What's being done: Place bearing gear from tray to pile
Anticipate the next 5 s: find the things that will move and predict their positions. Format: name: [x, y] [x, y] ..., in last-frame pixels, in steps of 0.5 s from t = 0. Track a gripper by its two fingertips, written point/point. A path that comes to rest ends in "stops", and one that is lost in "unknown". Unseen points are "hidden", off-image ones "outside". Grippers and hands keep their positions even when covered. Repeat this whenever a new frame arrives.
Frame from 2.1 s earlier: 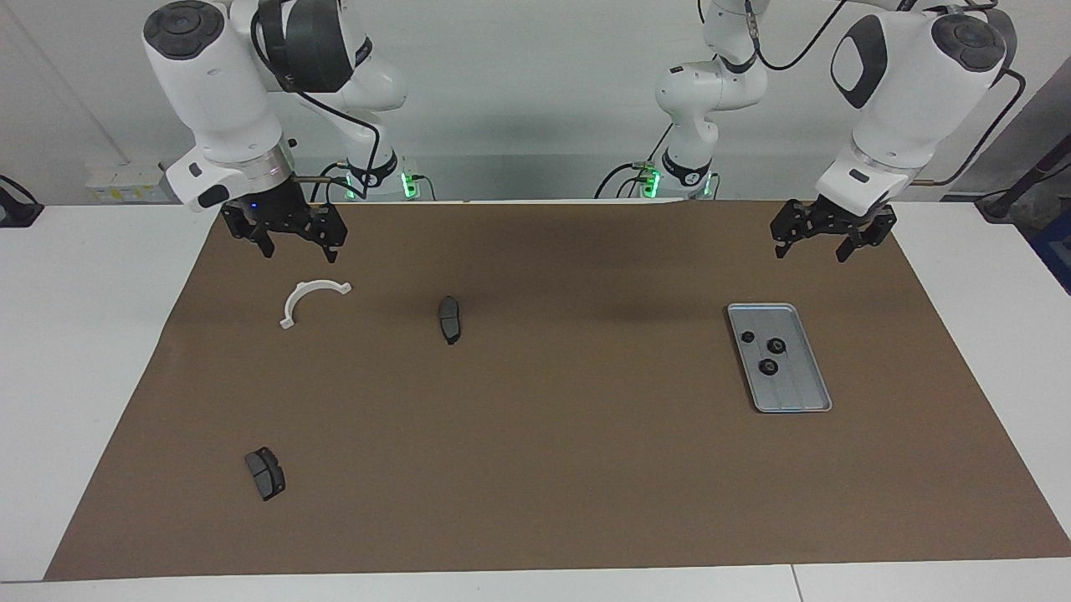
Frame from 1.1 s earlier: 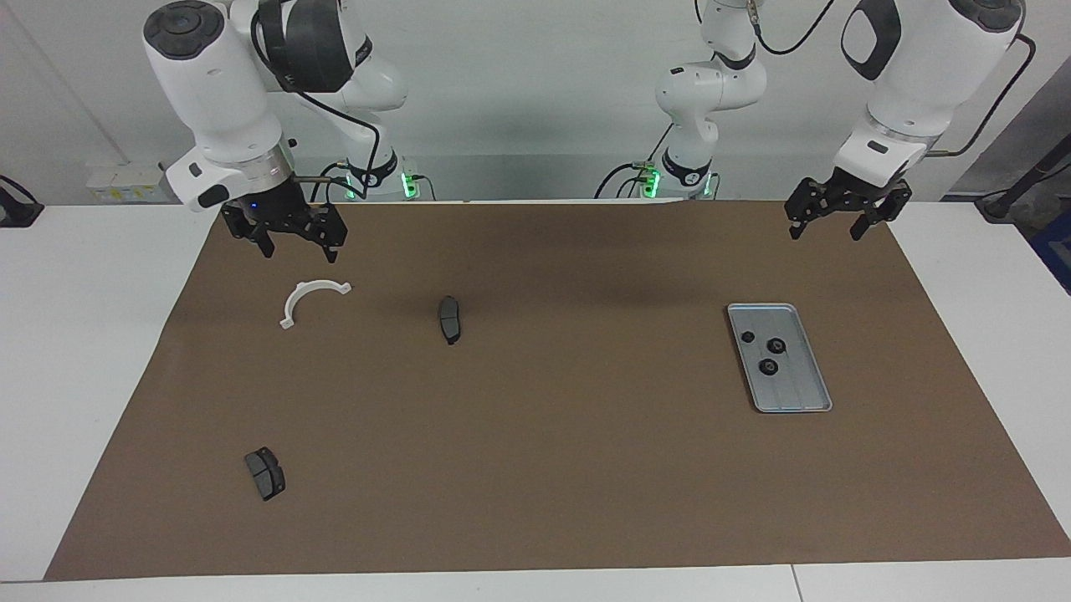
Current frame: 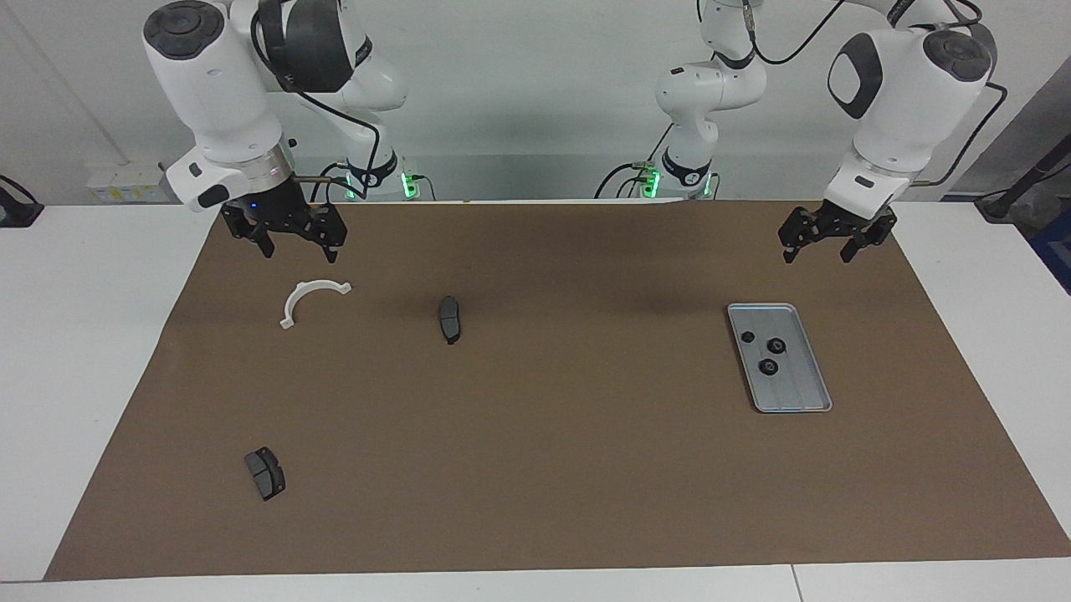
black bearing gear: [776, 346] [776, 346] [776, 346] [776, 346] [776, 346] [776, 346] [776, 346] [776, 347] [774, 349] [616, 336] [569, 328]
robot's left gripper: [788, 278]/[838, 276] [781, 305]/[820, 301] [780, 317]/[811, 314] [773, 336]/[804, 332] [769, 345]/[798, 341] [766, 345]/[792, 342] [768, 344]/[787, 342] [770, 345]/[785, 343] [731, 358]/[746, 354] [610, 338]/[624, 333] [560, 323]/[583, 318]

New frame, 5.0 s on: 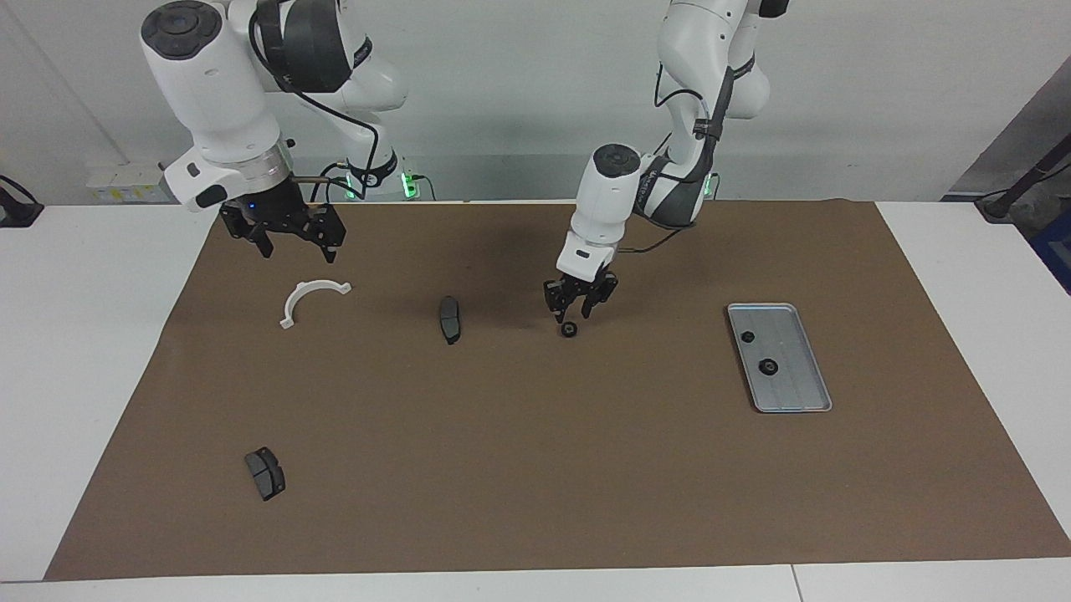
black bearing gear: [569, 328] [569, 328] [569, 328] [569, 328] [569, 328] [569, 328] [569, 328] [568, 329] [507, 340] [396, 352] [316, 362]
robot's left gripper: [560, 323]/[583, 318] [577, 336]/[615, 326] [713, 346]/[753, 329] [790, 280]/[838, 271] [788, 266]/[837, 258] [789, 267]/[838, 260] [786, 268]/[835, 261] [788, 282]/[835, 274] [774, 313]/[815, 305] [773, 345]/[803, 339] [765, 376]/[792, 370]
robot's right gripper: [271, 253]/[329, 258] [281, 265]/[339, 268] [384, 297]/[437, 300] [491, 308]/[539, 310] [539, 304]/[585, 303] [555, 327]/[598, 324] [554, 332]/[586, 330] [561, 334]/[577, 333] [507, 344]/[525, 345] [378, 357]/[396, 358] [295, 361]/[313, 361]

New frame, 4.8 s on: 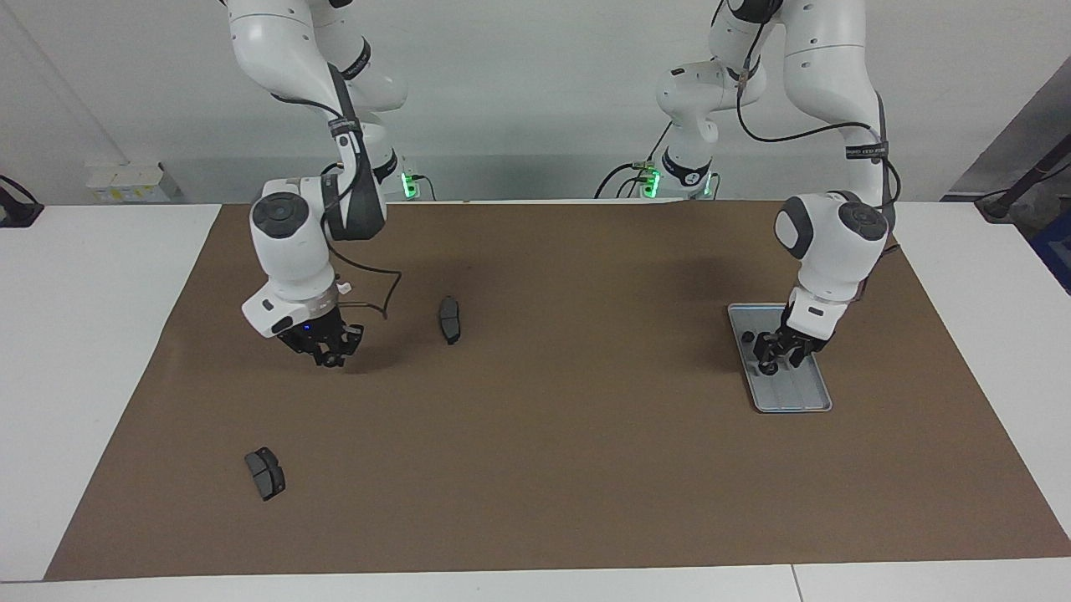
black bearing gear: [330, 360] [299, 365] [289, 370] stops
black bearing gear: [768, 366] [768, 366] [763, 366] [698, 362] [610, 348] [569, 338] stops
robot's left gripper: [767, 370]/[795, 364] [767, 376]/[789, 371] [767, 373]/[781, 370] [710, 375]/[724, 370] [597, 351]/[610, 346] [560, 342]/[593, 332] [661, 341]/[697, 319] [769, 296]/[812, 281] [790, 253]/[840, 243] [787, 269]/[836, 259] [774, 292]/[820, 282]
robot's right gripper: [322, 362]/[341, 363] [276, 364]/[294, 365] [280, 372]/[299, 373] [268, 372]/[317, 371] [259, 352]/[313, 351] [337, 307]/[391, 309] [450, 308]/[500, 310] [521, 320]/[568, 320] [553, 342]/[594, 340] [557, 343]/[586, 341] [558, 343]/[574, 343]

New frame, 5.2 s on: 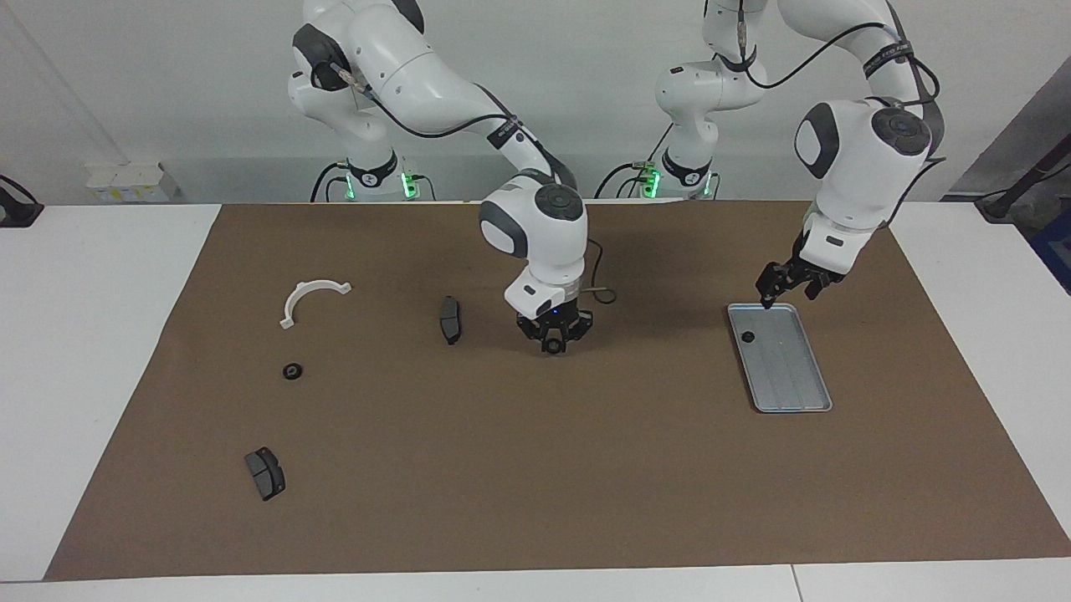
black bearing gear: [554, 346] [537, 351] [381, 350] [366, 355] stops
small black bearing gear: [748, 336] [748, 336] [748, 336] [748, 336] [748, 336] [743, 343] [745, 343] [738, 348] [656, 344] [601, 333] [592, 339]
robot's left gripper: [768, 306]/[808, 296] [766, 318]/[787, 312] [767, 323]/[784, 315] [755, 338]/[768, 327] [748, 348]/[758, 336] [744, 351]/[754, 339] [746, 348]/[752, 342] [752, 354]/[757, 347] [652, 347]/[660, 342] [590, 334]/[605, 330] [606, 338]/[636, 327]
robot's right gripper: [541, 351]/[558, 352] [424, 357]/[443, 359] [368, 354]/[386, 355] [351, 357]/[380, 357] [317, 347]/[368, 350] [289, 325]/[346, 332] [257, 298]/[317, 308] [241, 270]/[302, 281] [246, 252]/[307, 262] [259, 258]/[317, 266] [271, 261]/[329, 267]

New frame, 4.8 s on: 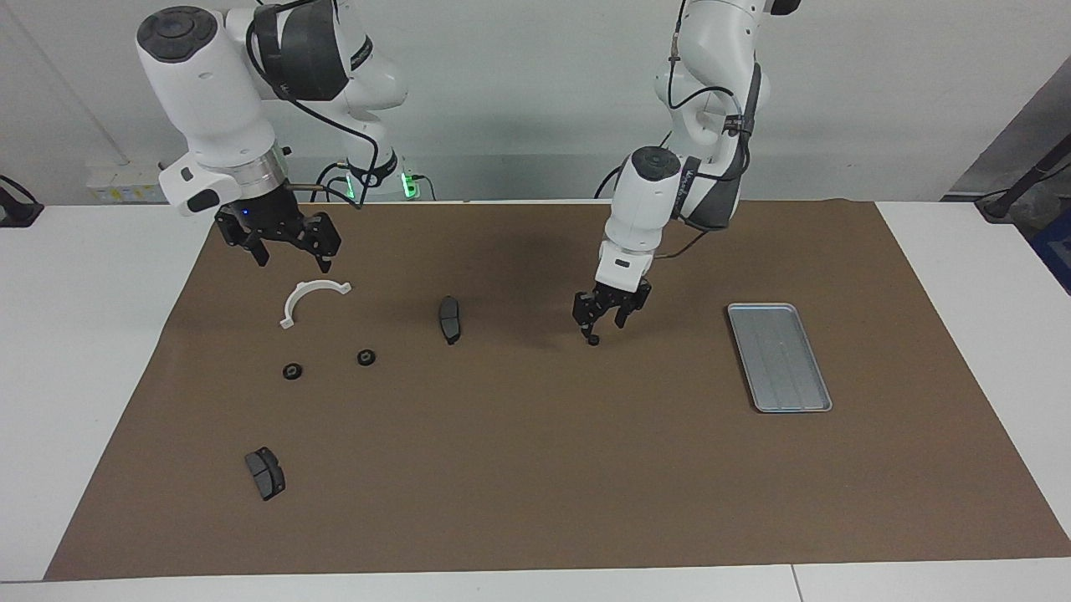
small black bearing gear: [592, 339] [592, 339] [592, 339] [592, 339] [592, 339] [592, 339] [592, 339] [592, 339] [587, 342] [517, 354] [413, 381]
robot's left gripper: [587, 337]/[618, 327] [694, 331]/[725, 315] [778, 287]/[811, 276] [791, 253]/[827, 245] [789, 258]/[831, 252] stops
robot's right gripper: [266, 262]/[324, 268] [324, 270]/[381, 272] [444, 307]/[495, 309] [521, 317]/[568, 317] [569, 328]/[613, 326] [580, 336]/[611, 333] [582, 340]/[606, 337] [588, 341]/[602, 340] [588, 344]/[599, 343] [525, 351]/[537, 352] [401, 384]/[414, 385]

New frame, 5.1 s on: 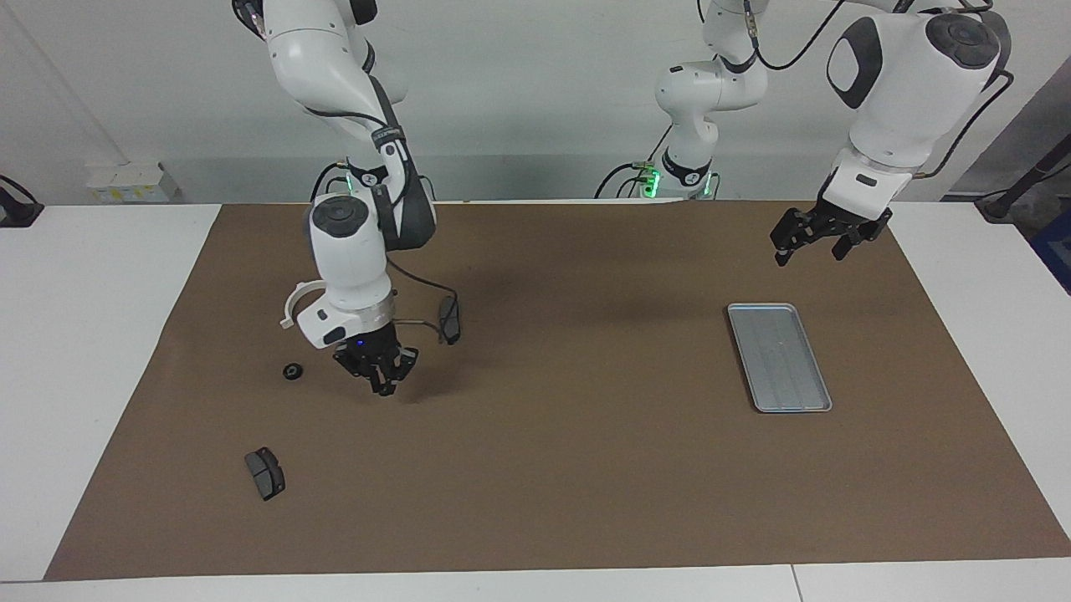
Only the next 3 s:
small black bearing gear: [385, 390] [356, 403] [343, 419] stops
robot's right gripper: [376, 390]/[388, 391] [331, 423]/[350, 425] [295, 397]/[346, 404] [269, 303]/[325, 311] [243, 241]/[304, 249] [231, 220]/[291, 228] [236, 223]/[295, 228]

